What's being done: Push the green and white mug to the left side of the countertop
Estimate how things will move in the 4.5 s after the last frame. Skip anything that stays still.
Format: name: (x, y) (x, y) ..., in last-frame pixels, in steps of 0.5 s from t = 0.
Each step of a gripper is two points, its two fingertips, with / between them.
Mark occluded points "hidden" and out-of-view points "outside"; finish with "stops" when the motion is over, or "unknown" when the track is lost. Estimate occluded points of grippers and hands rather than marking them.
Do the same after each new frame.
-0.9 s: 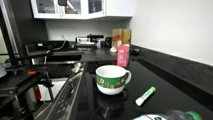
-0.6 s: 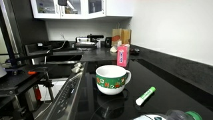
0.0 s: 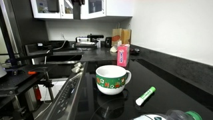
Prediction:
green and white mug: (112, 80) (112, 80) (112, 80) (112, 80) (112, 80) (113, 80) (111, 76) (104, 68) (101, 67) (99, 65)
gripper: (56, 13)/(77, 20) (85, 53)/(95, 51) (85, 76)/(100, 69) (98, 89)/(106, 79) (105, 95)/(108, 88) (109, 91)/(109, 90) (109, 85)/(109, 84) (102, 73)/(102, 72) (98, 69)/(98, 68) (100, 70)/(98, 68)

